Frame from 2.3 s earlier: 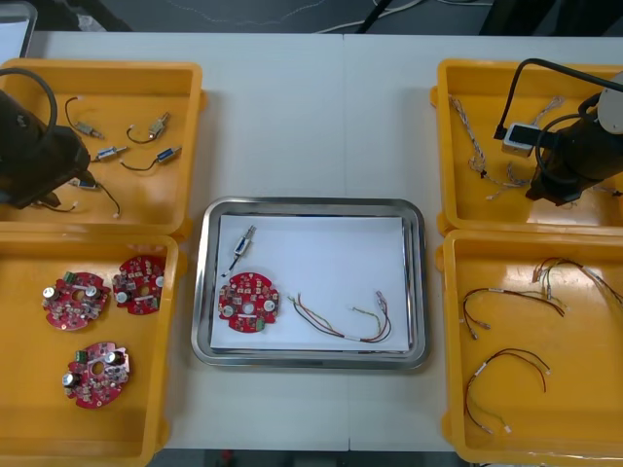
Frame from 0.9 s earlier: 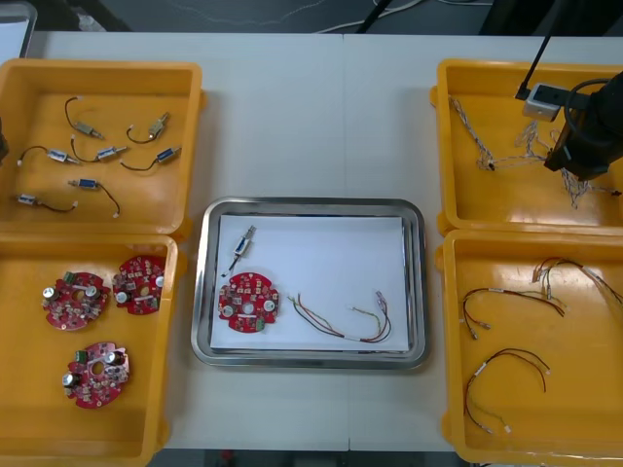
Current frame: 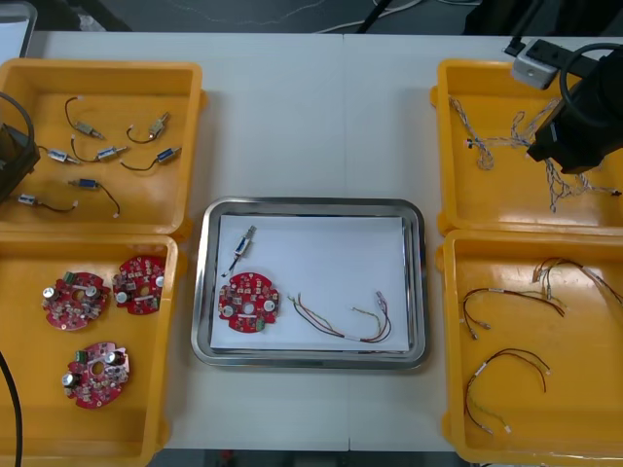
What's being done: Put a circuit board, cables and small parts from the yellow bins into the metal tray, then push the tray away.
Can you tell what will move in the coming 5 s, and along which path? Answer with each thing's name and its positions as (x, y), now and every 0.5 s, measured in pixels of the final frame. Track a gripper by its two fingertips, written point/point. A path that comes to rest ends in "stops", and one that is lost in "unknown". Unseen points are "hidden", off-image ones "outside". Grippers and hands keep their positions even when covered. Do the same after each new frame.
white twisted cable: (531, 153) (476, 186) (421, 220) (365, 254) (359, 262) stops
small solenoid with black lead: (41, 203) (41, 203) (41, 203) (41, 203) (41, 203) (41, 203) (41, 203) (41, 201) (42, 194) (52, 172) (88, 165)
left gripper: (12, 197)/(4, 185) (12, 202)/(14, 185) (12, 207)/(25, 184) (12, 212)/(35, 184) (9, 210)/(33, 182) (18, 211)/(42, 183) (28, 211)/(48, 187) (34, 205)/(43, 193) (33, 197)/(43, 185) (43, 176)/(55, 163) (77, 163)/(90, 152)
right gripper: (531, 153)/(535, 145) (476, 186)/(479, 178) (421, 218)/(423, 210) (366, 251)/(367, 243) (362, 261)/(362, 253) (363, 268)/(363, 246) (377, 253)/(379, 227) (407, 214)/(413, 188) (461, 174)/(470, 148) (525, 169)/(539, 139) (567, 193)/(582, 163)

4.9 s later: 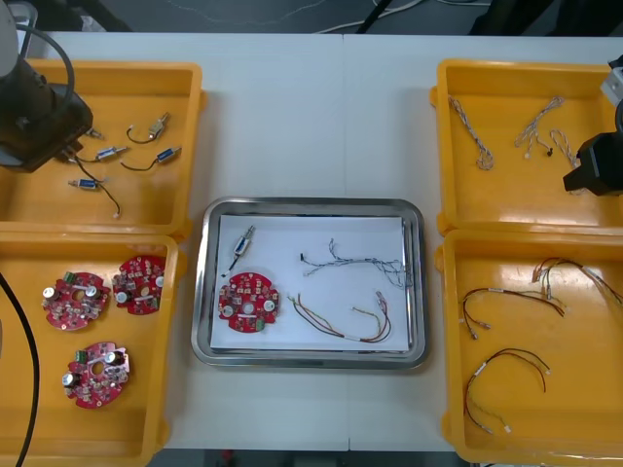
small solenoid with black lead: (76, 161) (136, 178) (191, 220) (231, 243) (259, 252) (273, 254) stops
left gripper: (65, 161)/(78, 149) (125, 173)/(139, 166) (184, 214)/(198, 212) (224, 238)/(239, 238) (253, 246)/(267, 247) (267, 248)/(280, 249) (267, 248)/(286, 250) (256, 246)/(283, 249) (238, 239)/(264, 242) (221, 233)/(244, 236) (171, 224)/(193, 225)
right gripper: (567, 188)/(581, 159) (570, 214)/(585, 183) (573, 245)/(587, 216) (572, 256)/(585, 227) (570, 257)/(584, 227) (570, 256)/(583, 227) (569, 254)/(583, 225) (567, 253)/(581, 224) (564, 252)/(578, 223) (561, 251)/(575, 222) (538, 259)/(552, 230)

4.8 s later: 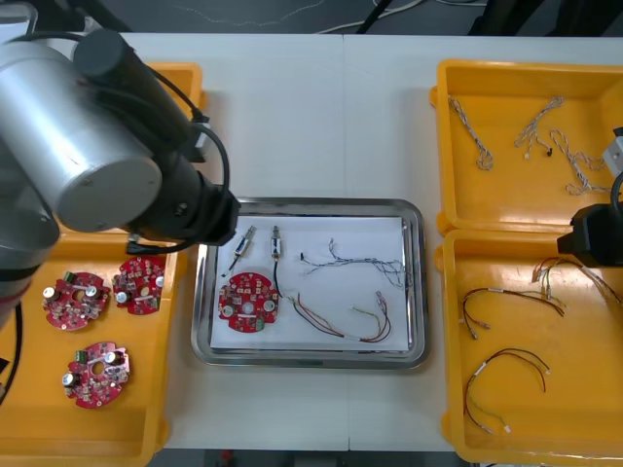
left gripper: (210, 230)/(233, 233) (129, 226)/(147, 224) (80, 229)/(94, 224) (65, 233)/(79, 227) (63, 236)/(77, 230) (61, 240)/(75, 234) stops
right gripper: (560, 250)/(573, 222) (497, 271)/(509, 243) (435, 302)/(448, 275) (397, 320)/(408, 293) (370, 324)/(379, 297) (343, 329)/(349, 302) (329, 333)/(333, 305) (326, 338)/(328, 311) (325, 347)/(327, 320) (324, 358)/(326, 331) (323, 370)/(325, 345)

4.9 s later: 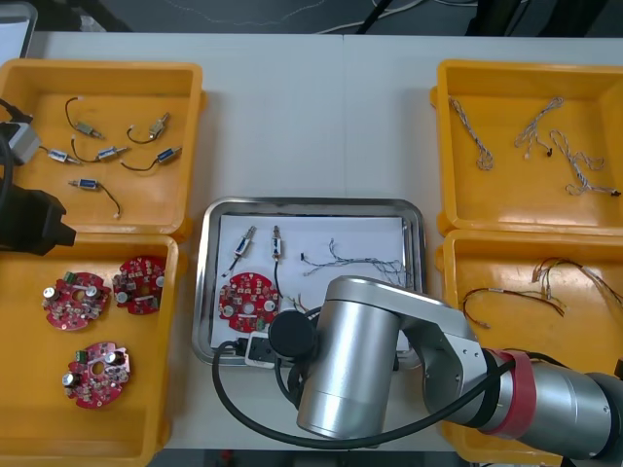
white twisted cable: (357, 264) (357, 264) (356, 251) (356, 238) (356, 222) (357, 199) (361, 171) (361, 145) (355, 126) (353, 111) (353, 97)
small solenoid with black lead: (276, 255) (276, 255) (277, 243) (278, 230) (279, 215) (281, 191) (287, 161) (289, 137) (284, 120) (283, 107) (285, 95)
small solenoid with black lead: (241, 248) (241, 248) (242, 236) (243, 223) (243, 208) (246, 184) (253, 154) (255, 130) (250, 114) (248, 102) (251, 90)
metal tray: (310, 283) (310, 283) (310, 270) (311, 256) (311, 239) (313, 213) (318, 182) (319, 156) (315, 135) (315, 120) (318, 107)
round red circuit board: (248, 303) (248, 303) (249, 288) (250, 274) (250, 257) (253, 230) (258, 198) (261, 172) (258, 154) (258, 141) (263, 129)
red, black and yellow cable: (345, 320) (345, 320) (344, 307) (343, 293) (342, 276) (342, 249) (345, 217) hidden hidden hidden hidden
right gripper: (323, 371)/(325, 343) (323, 370)/(325, 350) (322, 354)/(324, 339) (321, 338)/(322, 327) (320, 318)/(321, 310) (320, 290)/(321, 283) (320, 256)/(321, 248) (320, 226)/(321, 218) (318, 201)/(318, 193) (320, 183)/(320, 175) (325, 169)/(325, 161)

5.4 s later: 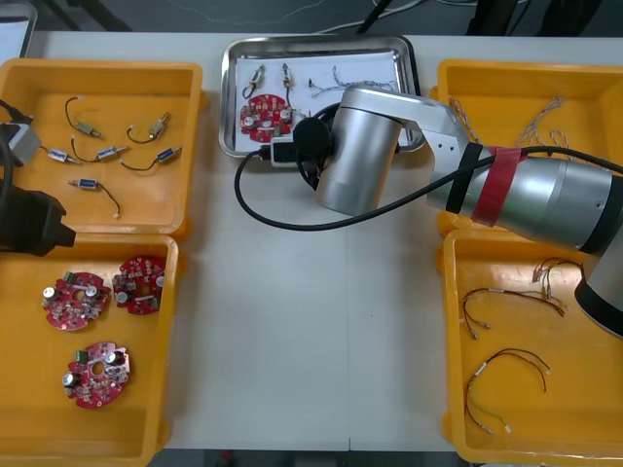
right gripper: (330, 158)/(330, 150) (330, 168)/(329, 147) (337, 178)/(336, 154) (354, 183)/(356, 159) (394, 185)/(398, 160) (440, 185)/(446, 160) (490, 201)/(498, 174) (542, 226)/(554, 197) (582, 249)/(597, 218) (579, 260)/(593, 231) (575, 272)/(589, 243)

